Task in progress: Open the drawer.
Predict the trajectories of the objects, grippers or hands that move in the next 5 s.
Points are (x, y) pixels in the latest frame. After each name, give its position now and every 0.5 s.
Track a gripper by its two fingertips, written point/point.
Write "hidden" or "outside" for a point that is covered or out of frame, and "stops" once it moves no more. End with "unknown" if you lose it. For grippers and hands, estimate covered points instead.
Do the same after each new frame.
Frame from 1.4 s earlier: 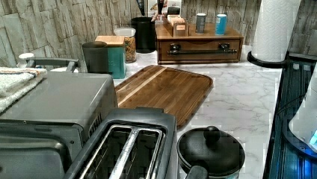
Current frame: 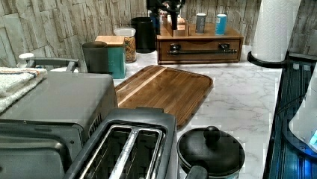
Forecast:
robot gripper: (155, 30)/(174, 29) (171, 35)/(183, 31) (187, 40)/(192, 34) (194, 43)/(195, 34) (196, 44)/(194, 34) (200, 47)/(196, 37) (204, 52)/(201, 43) (204, 60)/(202, 49) (201, 62)/(200, 51) (201, 65)/(200, 54) (204, 68)/(200, 57)

